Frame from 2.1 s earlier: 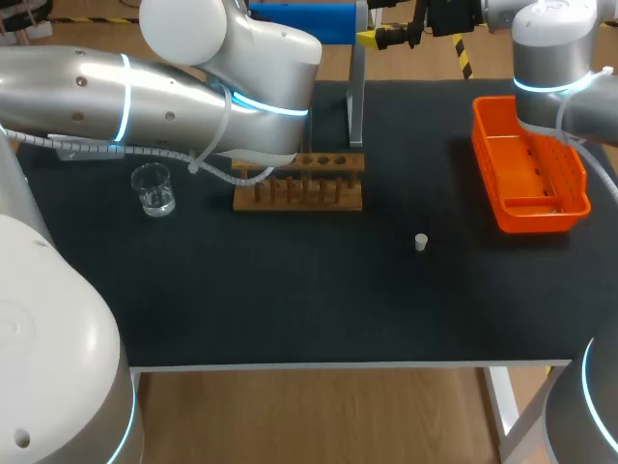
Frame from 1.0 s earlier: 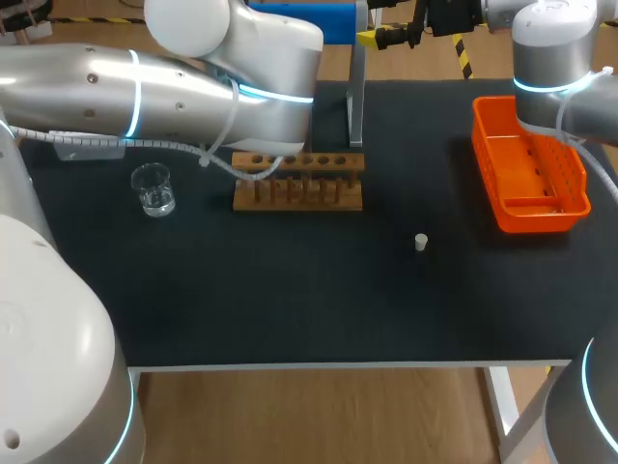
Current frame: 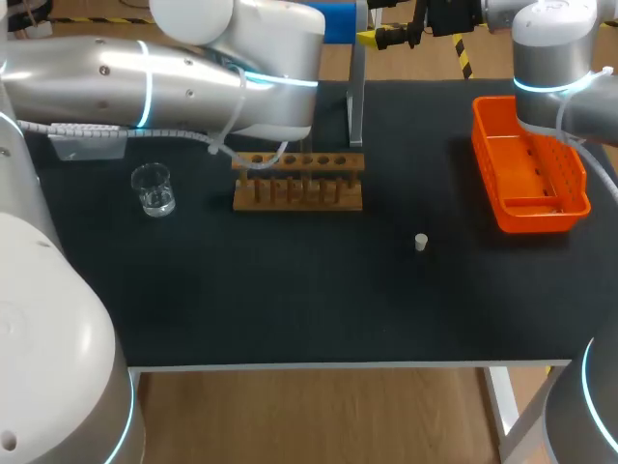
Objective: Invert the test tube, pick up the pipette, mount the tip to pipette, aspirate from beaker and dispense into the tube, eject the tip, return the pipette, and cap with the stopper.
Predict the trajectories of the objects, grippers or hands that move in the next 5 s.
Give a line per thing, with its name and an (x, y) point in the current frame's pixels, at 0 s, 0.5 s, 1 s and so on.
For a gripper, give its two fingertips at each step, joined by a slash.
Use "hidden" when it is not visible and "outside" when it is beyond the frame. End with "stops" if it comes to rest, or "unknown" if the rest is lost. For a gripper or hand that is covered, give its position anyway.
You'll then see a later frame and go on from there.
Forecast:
robot's left gripper: (230, 17)/(242, 19) (230, 24)/(242, 26) (219, 20)/(260, 24) (222, 4)/(268, 12) (220, 11)/(264, 28) (231, 26)/(263, 55) (248, 51)/(264, 85) (249, 52)/(255, 84) (262, 52)/(266, 87) (279, 75)/(284, 109) (296, 86)/(303, 116)

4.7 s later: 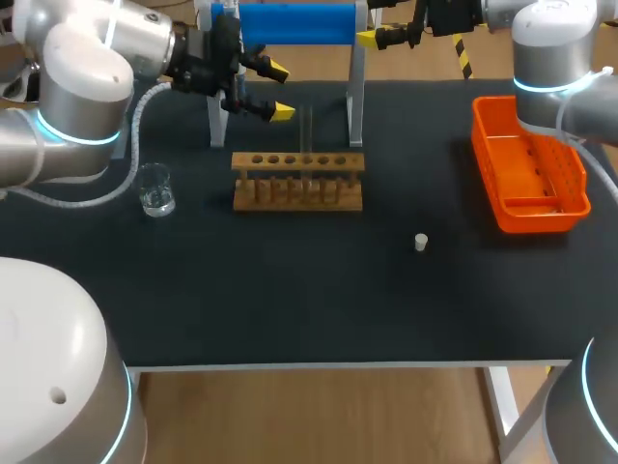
robot's left gripper: (289, 78)/(293, 110) (301, 95)/(311, 125) (303, 101)/(313, 130) (307, 102)/(316, 133) (318, 112)/(325, 142) (321, 113)/(329, 144) (321, 113)/(329, 146) stops

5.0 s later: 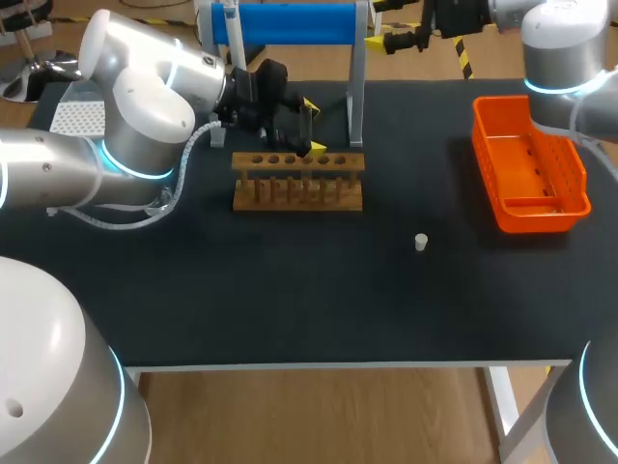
robot's right gripper: (364, 43)/(371, 10) (434, 101)/(440, 68) (456, 154)/(463, 118) (457, 159)/(464, 122) (452, 203)/(462, 167) (440, 238)/(454, 203) (429, 253)/(442, 218) (420, 258)/(435, 225) (416, 261)/(432, 229) (416, 252)/(425, 235) (415, 249)/(423, 234)

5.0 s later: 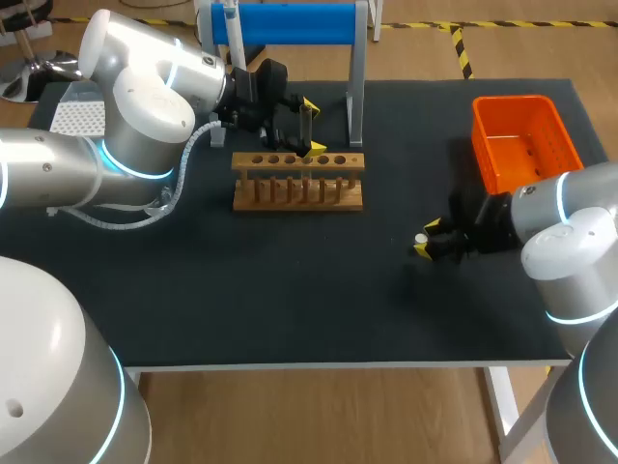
small white stopper: (421, 242) (421, 242) (421, 242) (421, 242) (421, 242) (420, 240) (419, 208) (424, 153) (419, 126) (390, 111) (360, 96)
robot's right gripper: (415, 249)/(423, 234) (412, 250)/(422, 234) (411, 250)/(420, 235) (410, 249)/(418, 235) (411, 247)/(417, 236) (413, 244)/(417, 238) (407, 223)/(411, 217) (410, 142)/(412, 135) (429, 133)/(431, 126) (408, 119)/(410, 112) (362, 99)/(364, 92)

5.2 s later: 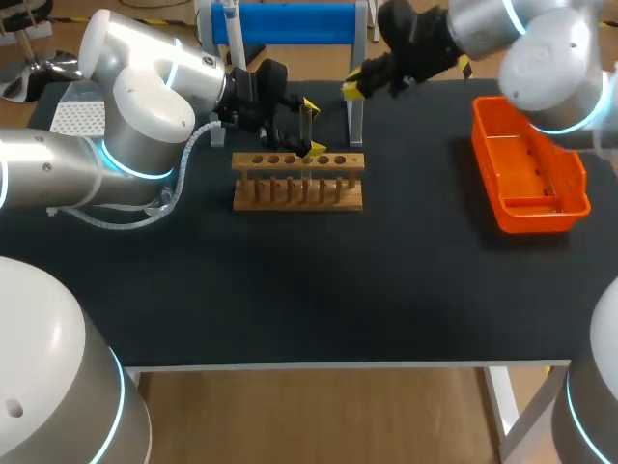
small white stopper: (349, 90) (340, 88) (333, 86) (334, 87) (332, 89) (323, 92) (313, 97) (311, 100) (309, 96) (308, 100) (307, 105)
robot's right gripper: (342, 93)/(344, 87) (325, 88)/(327, 82) (326, 88)/(328, 81) (327, 89)/(329, 82) (326, 90)/(327, 83) (317, 90)/(319, 84) (307, 97)/(309, 91) (306, 102)/(308, 97) (304, 97)/(306, 92) (300, 98)/(302, 92) (302, 109)/(303, 103)

